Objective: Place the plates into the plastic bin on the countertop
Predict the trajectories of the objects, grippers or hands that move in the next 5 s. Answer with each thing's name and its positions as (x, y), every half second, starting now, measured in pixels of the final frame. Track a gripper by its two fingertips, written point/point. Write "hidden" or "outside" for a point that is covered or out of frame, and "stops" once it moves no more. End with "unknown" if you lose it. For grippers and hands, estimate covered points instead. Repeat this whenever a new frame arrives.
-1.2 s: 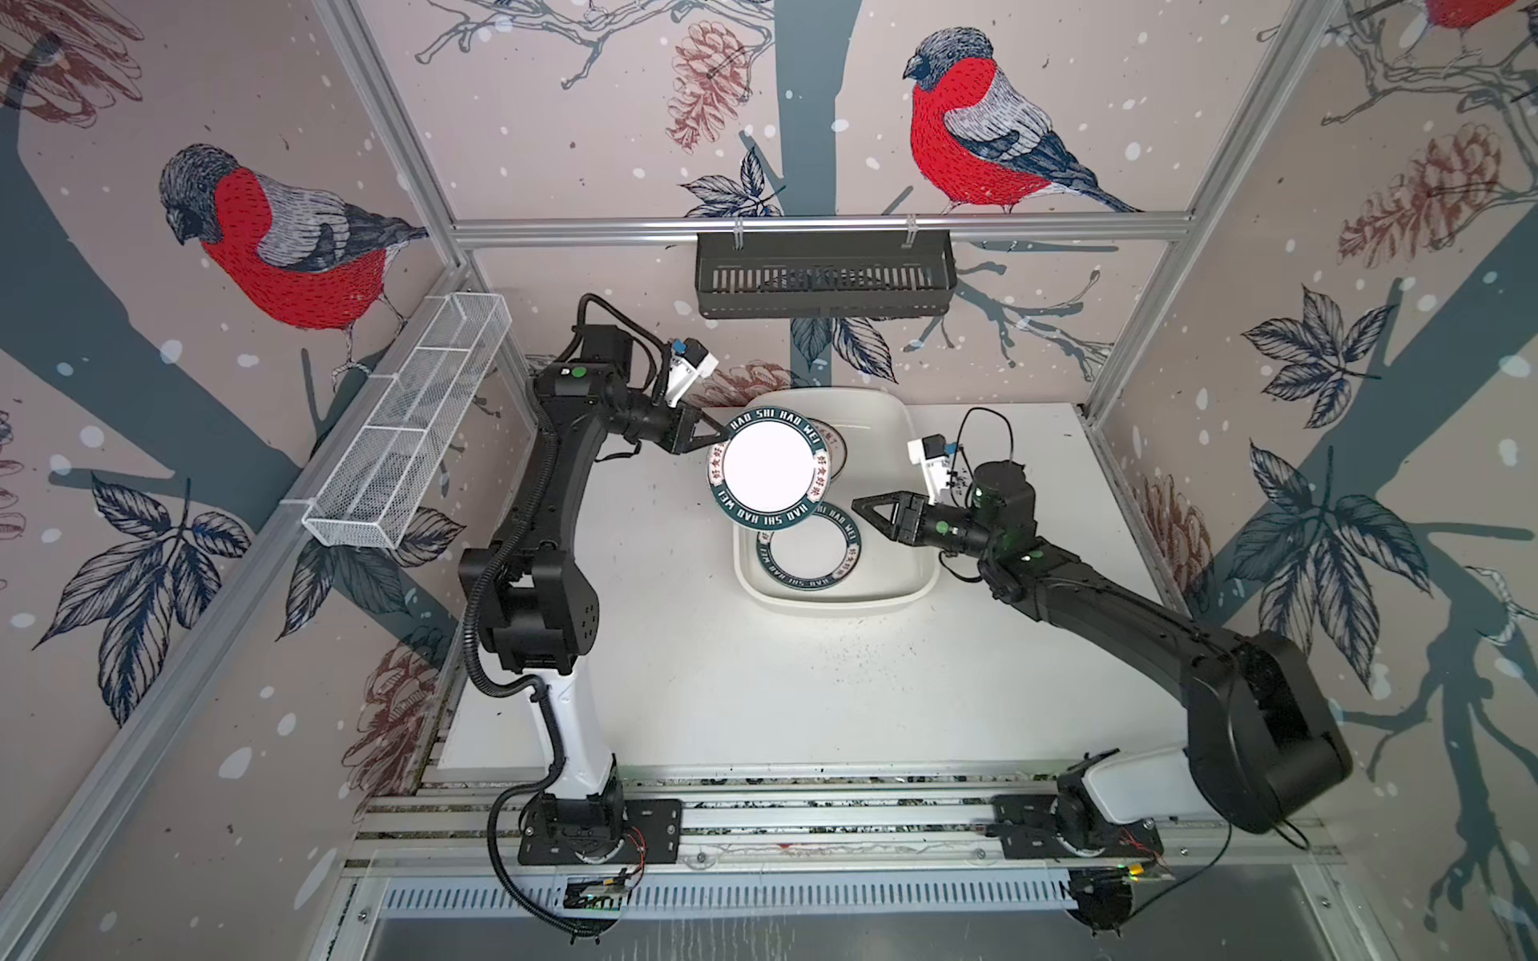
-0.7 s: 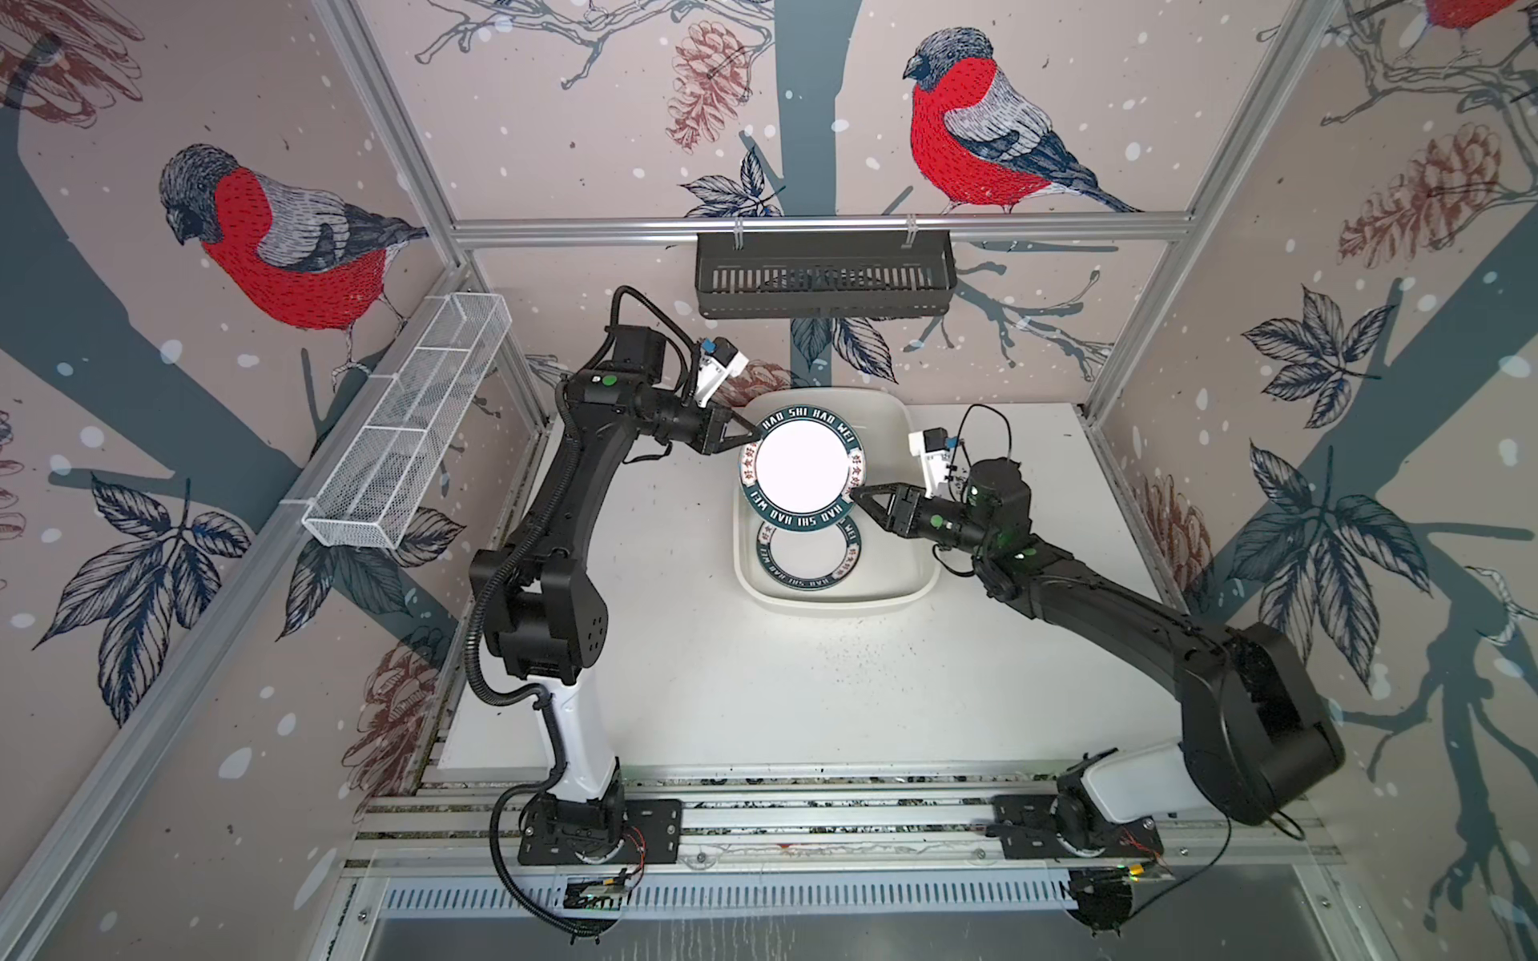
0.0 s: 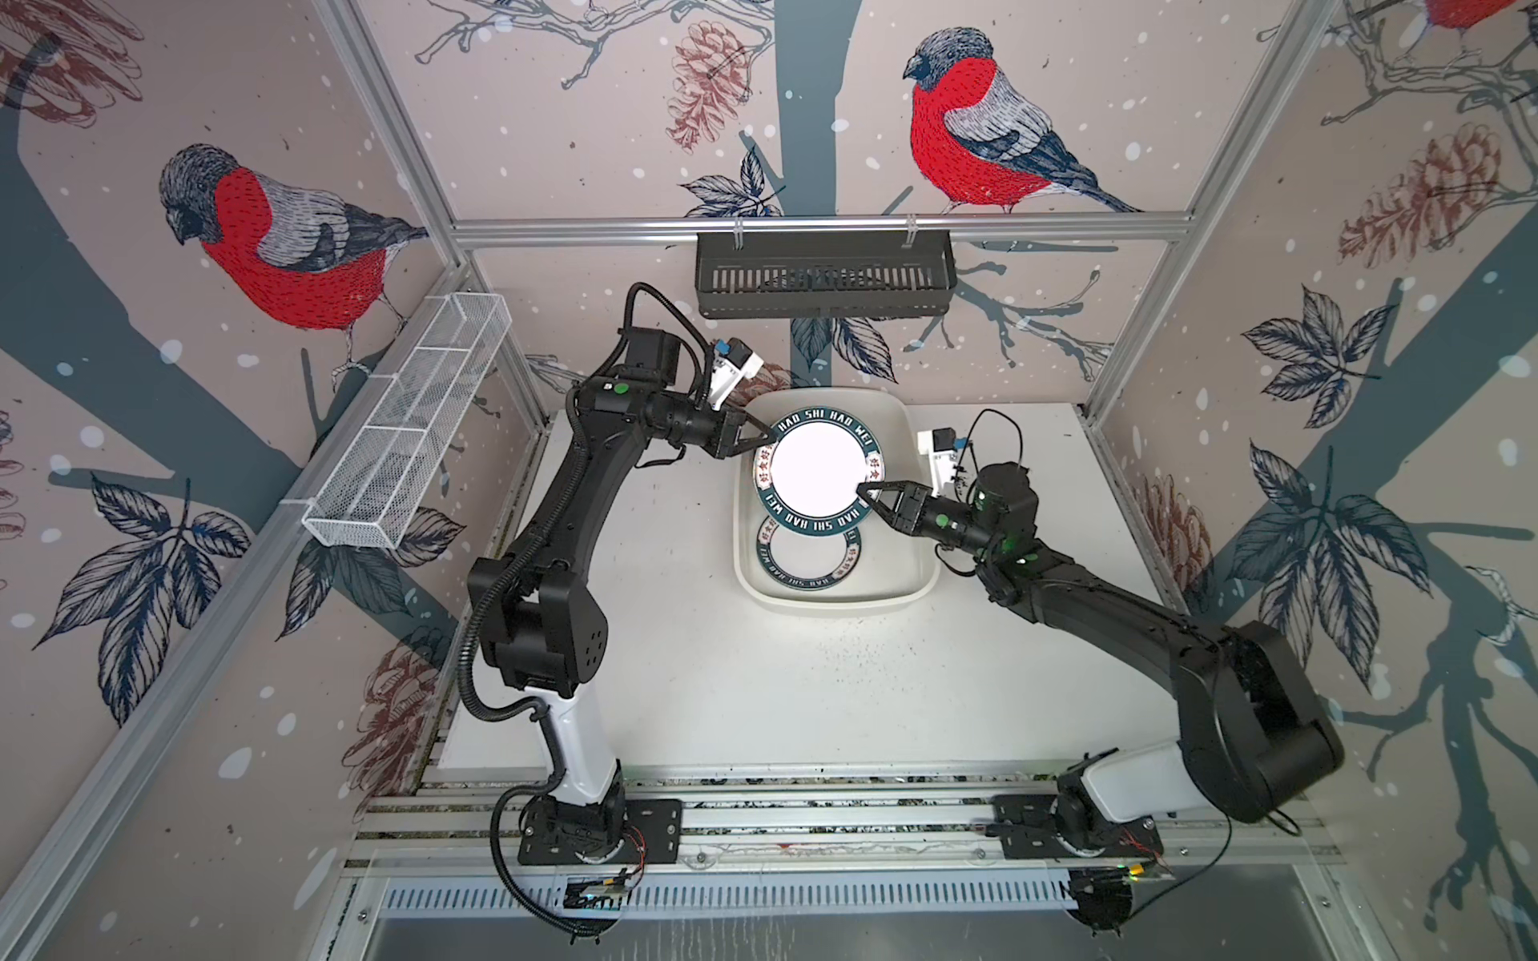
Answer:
white plate with green lettered rim: (819, 471) (821, 471) (822, 471) (828, 471) (833, 486) (830, 505) (820, 523) (819, 530) stops
robot's left gripper: (774, 436)/(776, 437) (777, 436)/(779, 438) (777, 436)/(779, 437) (775, 436)/(784, 441) (716, 406)/(742, 415) (714, 424)/(741, 433) stops
robot's right gripper: (860, 491)/(865, 492) (863, 492)/(868, 493) (867, 494)/(869, 495) (870, 495)/(870, 496) (882, 496)/(882, 496) (875, 514)/(876, 515) (862, 527)/(863, 527) stops

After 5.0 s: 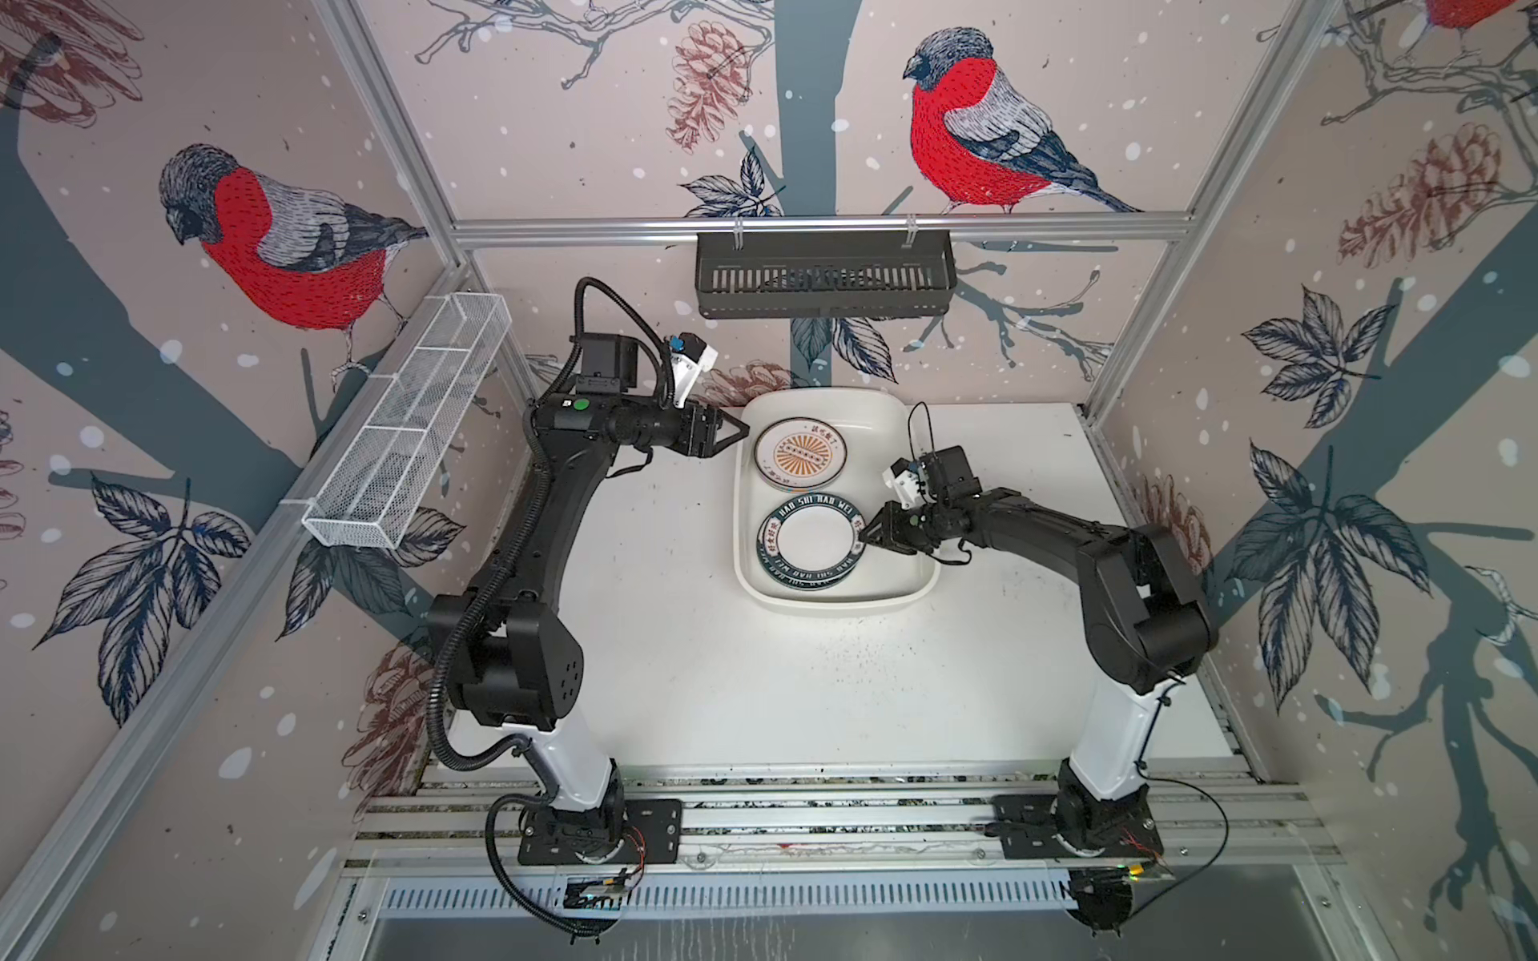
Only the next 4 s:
robot's left gripper: (722, 422)/(747, 430) (722, 422)/(747, 430) (711, 420)/(740, 430) (636, 440)/(677, 444) (587, 500)/(645, 494) (584, 555)/(642, 548) (587, 571)/(645, 565) (597, 535)/(655, 533) (597, 538)/(656, 536)
robot's right gripper: (861, 534)/(869, 537) (863, 535)/(871, 538) (873, 500)/(884, 502) (958, 457)/(1006, 469) (1003, 504)/(1059, 517) (1045, 541)/(1105, 561) (1039, 541)/(1098, 556) (1018, 528)/(1076, 537) (1018, 529)/(1077, 537)

